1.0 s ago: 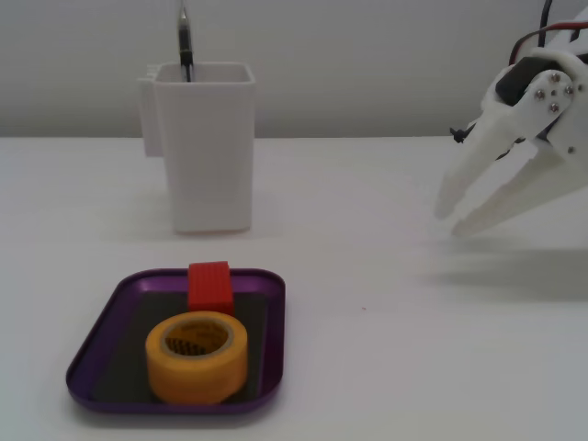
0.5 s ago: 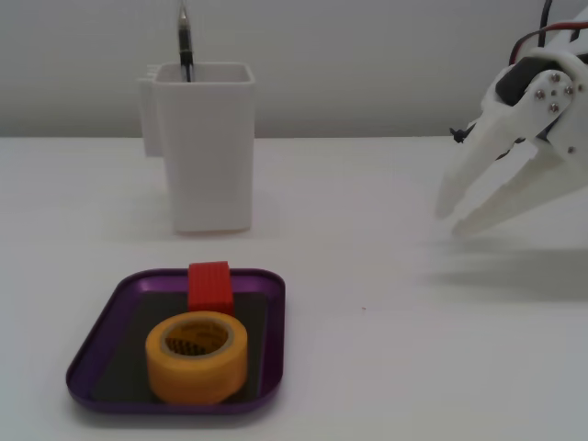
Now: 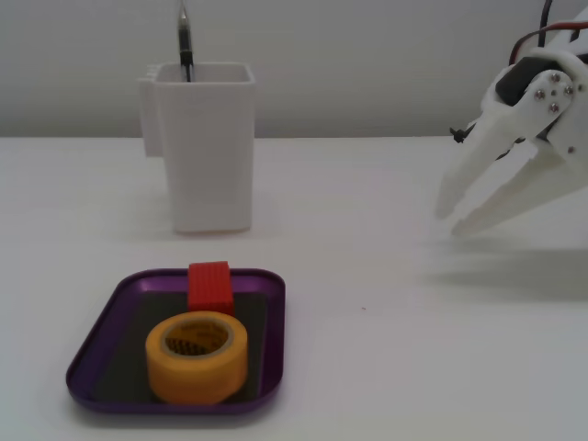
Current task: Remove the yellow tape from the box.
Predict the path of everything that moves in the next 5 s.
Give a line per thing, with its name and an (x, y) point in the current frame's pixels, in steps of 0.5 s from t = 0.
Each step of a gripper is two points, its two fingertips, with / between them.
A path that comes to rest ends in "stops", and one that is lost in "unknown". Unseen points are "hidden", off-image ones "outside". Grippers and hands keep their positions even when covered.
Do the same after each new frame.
yellow tape roll: (197, 357) (197, 357) (197, 357) (197, 357) (197, 357) (197, 357) (197, 357) (212, 353) (225, 339) (228, 285) (231, 231)
white robot gripper: (440, 217)/(455, 233) (440, 217)/(455, 233) (440, 217)/(455, 233) (432, 211)/(446, 230) (369, 157)/(405, 181) (290, 212)/(352, 228) (208, 345)/(297, 347) (231, 347)/(291, 351) (250, 337)/(286, 343) (254, 278)/(290, 289) (258, 220)/(294, 235)

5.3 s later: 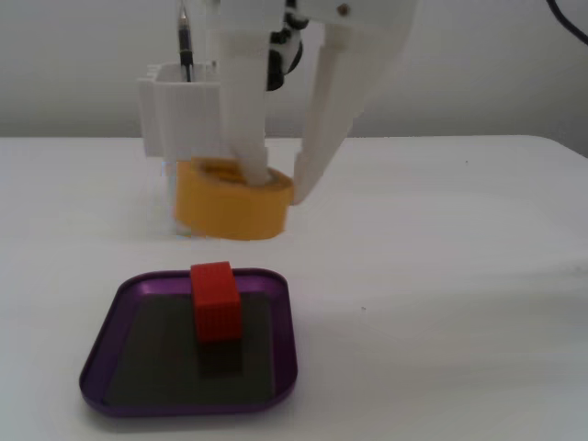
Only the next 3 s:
yellow tape roll: (233, 198) (318, 234) (389, 273) (428, 310) stops
white robot gripper: (260, 185)/(297, 202) (342, 223)/(373, 235) (409, 266)/(437, 273) (438, 305)/(473, 308) (400, 252)/(463, 263) (413, 86)/(476, 141) (430, 86)/(483, 147)

